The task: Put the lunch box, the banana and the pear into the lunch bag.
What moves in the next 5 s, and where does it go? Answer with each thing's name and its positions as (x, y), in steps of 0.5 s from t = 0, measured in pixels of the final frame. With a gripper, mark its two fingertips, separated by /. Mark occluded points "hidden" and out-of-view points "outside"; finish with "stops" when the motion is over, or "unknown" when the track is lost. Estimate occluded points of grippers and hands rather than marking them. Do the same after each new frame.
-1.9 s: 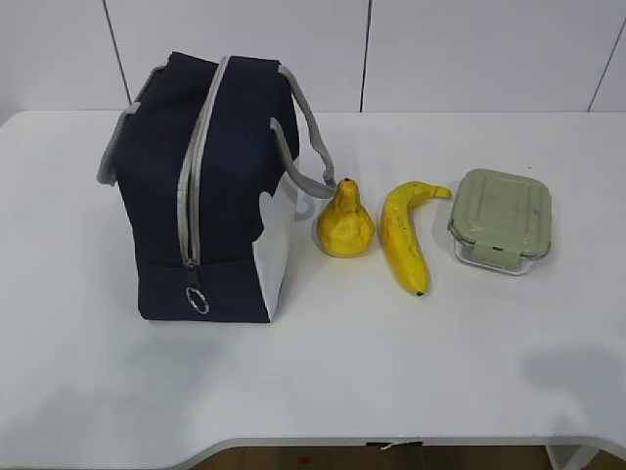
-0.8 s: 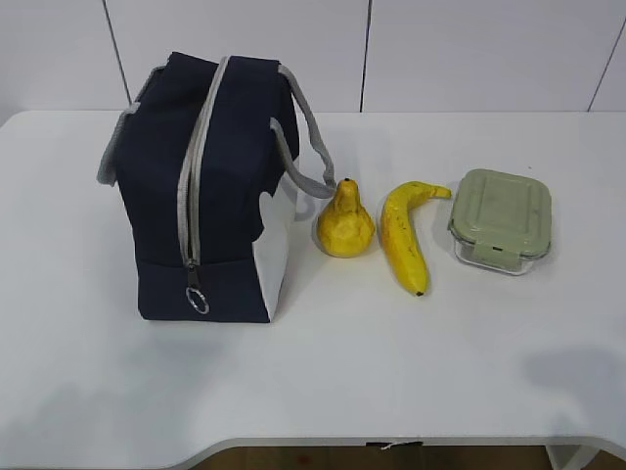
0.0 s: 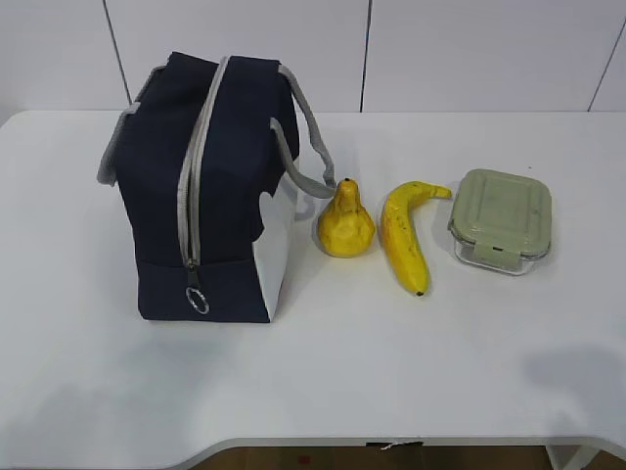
robot's right gripper: outside outside outside outside outside outside (624, 244)/outside (610, 204)/outside (611, 180)/outside outside (619, 239)/outside

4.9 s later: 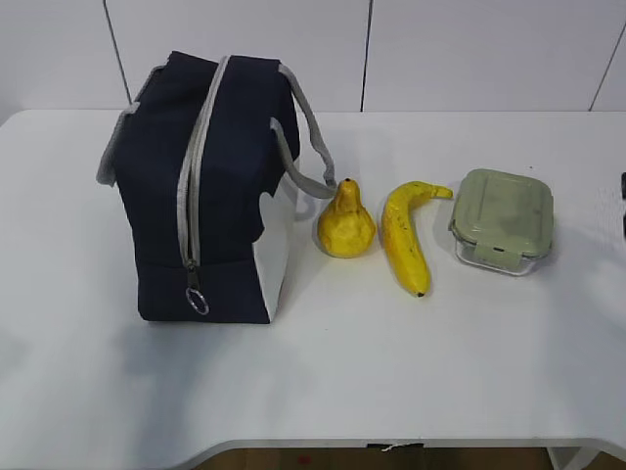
robot's left gripper: outside outside outside outside (10, 146)/(51, 154) (57, 83)/(92, 92) (65, 55)/(100, 65) (96, 69)/(130, 73) stops
robot's right gripper: outside (553, 258)/(592, 268) (534, 203)/(564, 219) (561, 192)/(588, 213) (560, 193)/(587, 214) (556, 197)/(582, 218) (551, 195)/(577, 217) (544, 219)/(576, 241) (550, 216)/(582, 242) (546, 210)/(576, 235) (526, 225)/(559, 259)

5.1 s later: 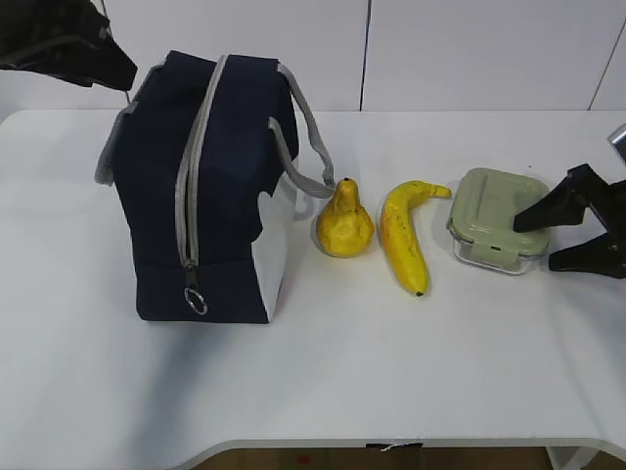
green-lidded lunch box: (501, 220) (499, 220) (497, 218) (494, 217) (492, 215) (491, 215) (491, 216) (492, 215) (494, 204) (496, 191) (498, 179)
robot's left gripper: (94, 69)/(128, 73) (92, 70)/(126, 75) (90, 70)/(124, 75) (89, 70)/(122, 76) (88, 70)/(122, 76) (88, 70)/(122, 76) (89, 70)/(121, 75) (91, 69)/(120, 74) (91, 68)/(120, 72) (111, 77)/(139, 79) (122, 53)/(159, 49)
robot's right gripper: (523, 227)/(555, 261) (522, 212)/(551, 245) (518, 200)/(543, 234) (518, 207)/(541, 239) (520, 210)/(537, 235) (520, 212)/(536, 233) (521, 213)/(535, 233) (521, 210)/(536, 229) (521, 204)/(535, 224) (526, 181)/(540, 201) (527, 174)/(541, 194)

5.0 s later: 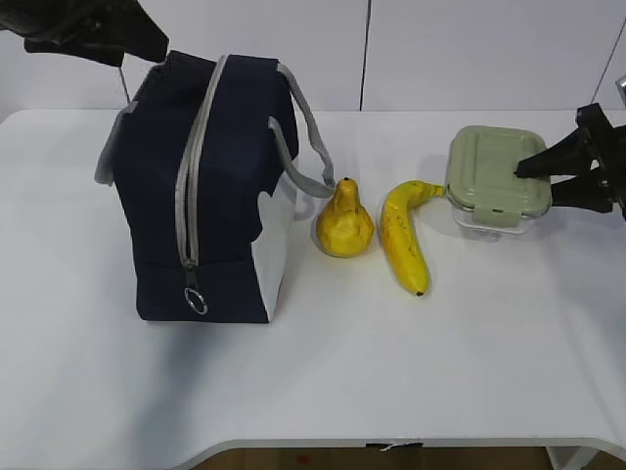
navy lunch bag: (207, 188) (206, 188) (205, 187) (203, 187) (203, 186) (209, 184) (216, 180) (221, 168) (223, 164) (224, 159) (224, 158)
green-lidded lunch box: (498, 178) (501, 160) (504, 142) (497, 116) (466, 93) (436, 53) (399, 50) (370, 41) (341, 33) (311, 25) (295, 41)
robot's left gripper: (123, 51)/(161, 47) (145, 89)/(183, 82) (127, 95)/(165, 85) (143, 115)/(172, 106) (162, 108)/(164, 107) (171, 102)/(171, 102) (177, 96)/(177, 96) (186, 80)/(186, 80) (192, 75)/(192, 74) (198, 65)/(199, 65) (201, 61)/(201, 61)
robot's right gripper: (528, 173)/(541, 194) (532, 158)/(545, 179) (535, 138)/(548, 159) (535, 106)/(547, 128) (494, 94)/(506, 116) (468, 41)/(480, 65) (431, 38)/(442, 63) (404, 26)/(415, 53) (374, 21)/(384, 48) outside/(364, 20) (337, 27)/(349, 52)

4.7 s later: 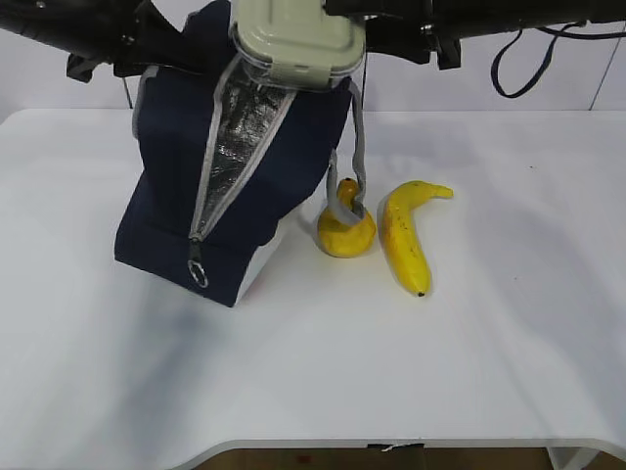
navy lunch bag: (225, 158) (223, 158) (221, 158) (219, 158) (220, 156) (221, 156) (220, 160) (220, 164) (219, 168) stops
green-lidded lunch box: (298, 22) (293, 56) (287, 90) (288, 109) (281, 129) (280, 133) (266, 145) (250, 162) (233, 178) stops
robot's left gripper: (199, 64)/(199, 64) (202, 58)/(202, 58) (203, 57)/(203, 57) (204, 55)/(204, 55) (209, 54)/(209, 54) (212, 62)/(212, 62) (219, 87)/(219, 86) (199, 87)/(199, 87) (198, 91)/(198, 91) stops
robot's right gripper: (338, 7)/(351, 34) (338, 41)/(352, 64) (322, 91)/(339, 108) (321, 104)/(339, 118) (305, 128)/(325, 139) (305, 130)/(325, 141) (305, 142)/(325, 153) (268, 158)/(289, 167) (267, 180)/(287, 187) (266, 185)/(286, 191) (266, 187)/(288, 194)

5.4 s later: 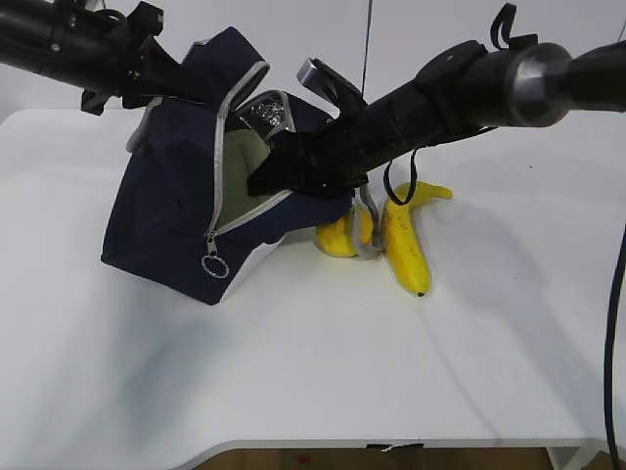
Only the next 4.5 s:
green-lidded lunch box: (228, 184) (231, 195) (233, 202) stops
yellow banana: (407, 233) (407, 233) (407, 233) (407, 233) (407, 233) (407, 233) (407, 233) (406, 233) (405, 231) (427, 206)
robot's right gripper: (259, 188)/(285, 196) (254, 162)/(279, 171) (315, 105)/(339, 116) (391, 126)/(419, 132) (413, 160)/(443, 164) (397, 197)/(427, 204) (393, 205)/(423, 212) (384, 222)/(411, 230) (388, 222)/(406, 227) (411, 197)/(430, 201)

